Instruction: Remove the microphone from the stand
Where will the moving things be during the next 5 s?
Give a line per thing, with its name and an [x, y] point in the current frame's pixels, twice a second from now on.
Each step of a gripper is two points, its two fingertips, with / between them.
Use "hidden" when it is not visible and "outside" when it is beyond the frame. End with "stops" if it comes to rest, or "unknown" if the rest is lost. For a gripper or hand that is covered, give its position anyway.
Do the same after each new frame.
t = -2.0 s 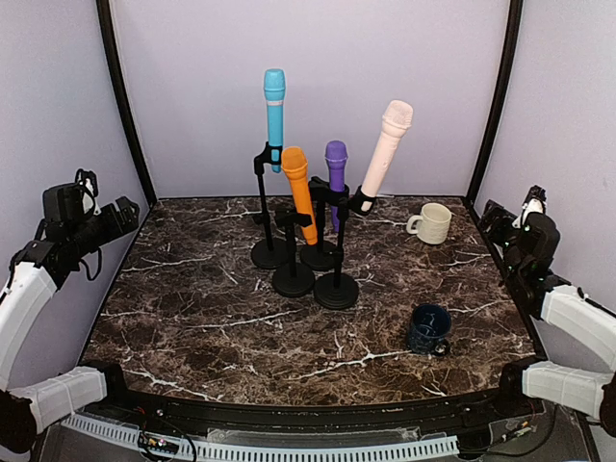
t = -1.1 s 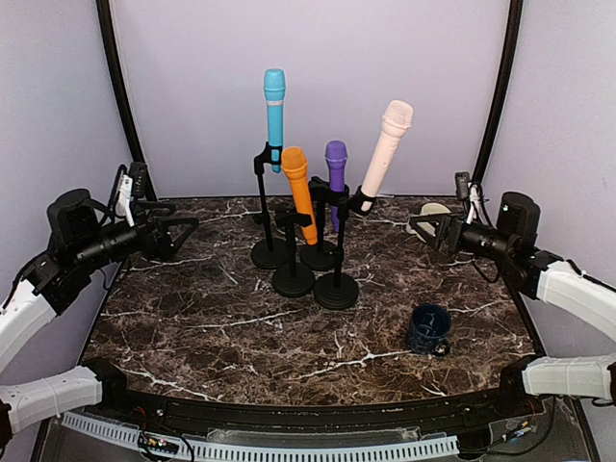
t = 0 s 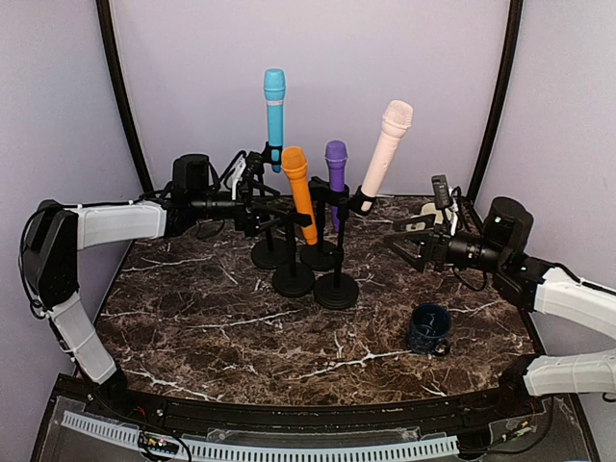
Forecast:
orange microphone: [300, 192] [300, 192] [300, 195] [293, 193] [292, 193] [287, 190] stops
robot's left gripper: [279, 196]/[286, 218] [287, 207]/[292, 229] [284, 219]/[291, 238] [281, 219]/[291, 238] [263, 207]/[281, 230] [251, 215]/[272, 233] [256, 218]/[277, 235] [259, 212]/[280, 229] [262, 212]/[283, 231] [269, 210]/[290, 231] [273, 214]/[283, 224]
robot's right gripper: [385, 241]/[393, 227] [382, 245]/[389, 231] [378, 244]/[383, 227] [356, 251]/[363, 227] [274, 200]/[309, 180] [254, 178]/[291, 162] [263, 180]/[303, 163] [267, 168]/[297, 155] [266, 173]/[286, 164] stops

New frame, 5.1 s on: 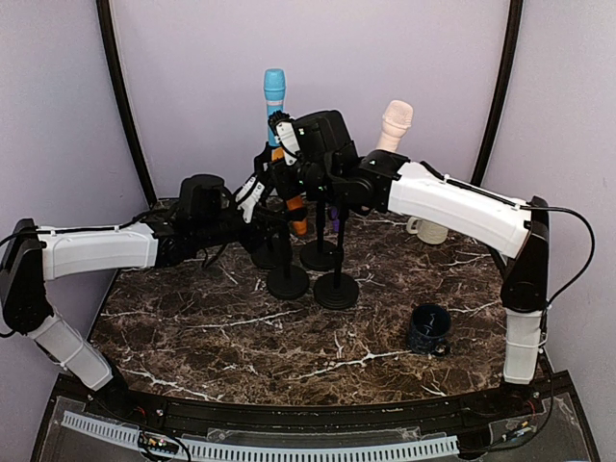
orange microphone: [289, 187] [293, 179] [312, 172] [331, 180] [361, 215] [396, 260] [402, 291] [371, 301] stops
robot's left gripper: [274, 215]/[282, 223] [274, 216]/[282, 223] [263, 213]/[287, 233] [271, 214]/[293, 233] [246, 210]/[268, 221] [226, 187]/[246, 194] [209, 189]/[230, 205] [207, 186]/[228, 205] [221, 196]/[237, 214] [239, 170]/[256, 180] [254, 170]/[263, 176]
robot's right gripper: [269, 173]/[289, 164] [272, 163]/[294, 153] [297, 153]/[317, 143] [317, 159]/[336, 150] [378, 185]/[393, 180] [399, 231]/[412, 234] [391, 257]/[402, 264] [388, 262]/[408, 273] [397, 234]/[419, 244] [393, 209]/[412, 206] [402, 211]/[417, 203]

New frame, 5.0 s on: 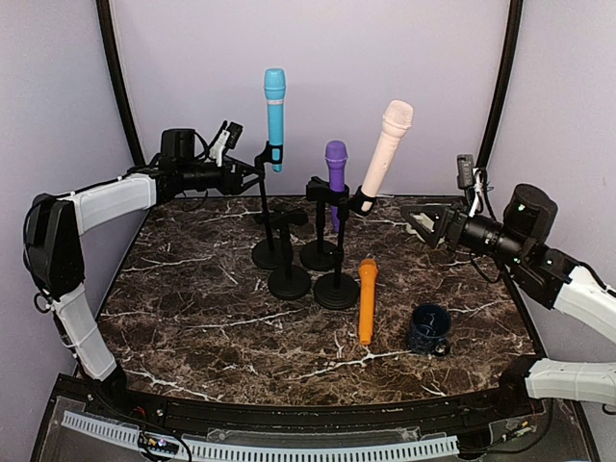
light blue microphone: [275, 116] [275, 116] [267, 118] [245, 125] [236, 137] [229, 147] stops
tall black microphone stand: [268, 216] [267, 216] [260, 219] [230, 234] [231, 248] [231, 259] stops
robot's left gripper: [254, 170]/[263, 176] [262, 170]/[268, 174] [255, 173]/[259, 177] [224, 187]/[229, 192] [225, 209]/[229, 215] [211, 206]/[227, 222] [190, 239]/[207, 239] [201, 268]/[210, 258] [211, 266]/[217, 260] stops
robot's right gripper: [402, 211]/[417, 203] [401, 213]/[416, 205] [406, 211]/[421, 203] [407, 216]/[421, 208] [405, 216]/[419, 209] [408, 214]/[423, 207] [413, 212]/[430, 208] [418, 207]/[436, 206] stops

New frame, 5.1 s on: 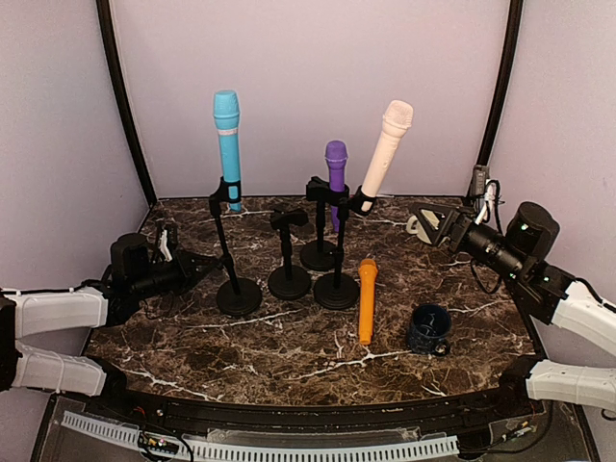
robot's left gripper: [214, 263]/[215, 261] [215, 264]/[216, 262] [217, 264]/[218, 262] [211, 268]/[218, 258] [217, 267]/[221, 261] [221, 263]/[222, 260] [220, 267]/[220, 264] [206, 253]/[217, 241] [206, 254]/[227, 265] [206, 261]/[229, 275] [209, 261]/[226, 272]
robot's right gripper: [414, 206]/[432, 206] [417, 204]/[435, 205] [418, 203]/[437, 205] [419, 206]/[437, 207] [419, 206]/[437, 208] [418, 207]/[437, 209] [417, 209]/[437, 212] [421, 207]/[440, 210] stops

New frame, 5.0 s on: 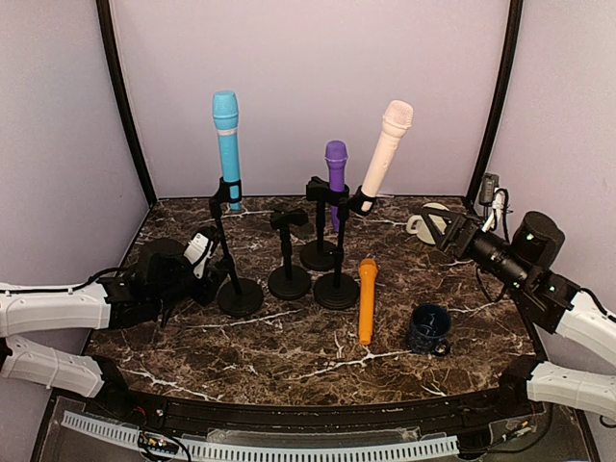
light blue microphone: [228, 146] [230, 146] [239, 147] [245, 147] [239, 158] [230, 177] [225, 191] [225, 192] [242, 198] [264, 207] [275, 219]
tall black microphone stand: [233, 259] [233, 259] [237, 260] [241, 261] [240, 266] [240, 273] [241, 279] [241, 279] [252, 288] [266, 301] [270, 310]
robot's left gripper: [209, 261]/[227, 272] [213, 263]/[225, 270] [221, 268]/[230, 271] [227, 272]/[234, 272] [228, 275]/[234, 272] [218, 267]/[234, 266] [210, 251]/[231, 256] [223, 246]/[241, 250] [234, 253]/[241, 256] [253, 271]/[257, 277] [259, 281]/[261, 288]
robot's right gripper: [423, 211]/[443, 213] [422, 211]/[442, 214] [422, 211]/[442, 214] [421, 213]/[442, 216] [421, 215]/[441, 218] [424, 214]/[443, 217] [423, 216]/[442, 218] [428, 217]/[442, 210] [402, 232]/[412, 217] [296, 224]/[325, 205] [241, 198]/[280, 186]

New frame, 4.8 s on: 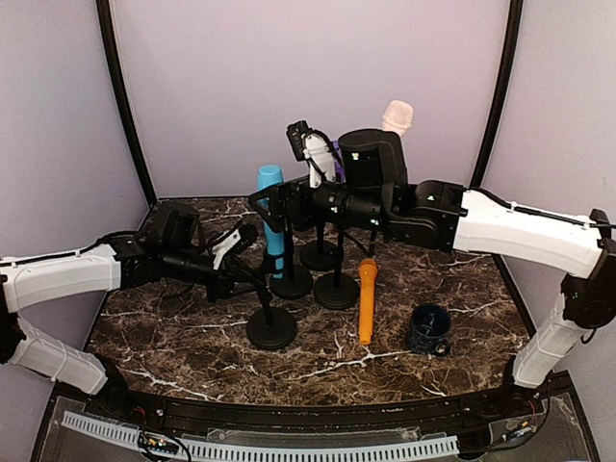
light blue microphone: [273, 218] [277, 222] [288, 222] [299, 216] [323, 197] [389, 244] [401, 270] [395, 287] [389, 297] [390, 300] [394, 302]
tall black microphone stand: [269, 310] [270, 311] [271, 312] [275, 313] [272, 306] [253, 277] [247, 265] stops
robot's left gripper: [259, 279]/[261, 286] [259, 281]/[261, 288] [262, 281]/[264, 288] [266, 284]/[268, 292] [263, 277]/[266, 284] [238, 248]/[243, 252] [231, 235]/[244, 242] [208, 213]/[234, 229] [197, 208]/[224, 225] stops
robot's right gripper: [250, 201]/[290, 188] [251, 202]/[268, 194] [263, 208]/[274, 197] [272, 207]/[280, 194] [300, 166]/[303, 152] [372, 213]/[380, 207] [394, 239]/[405, 243] [381, 262]/[393, 267] [373, 262]/[393, 271] [392, 232]/[413, 241] [365, 213]/[390, 214]

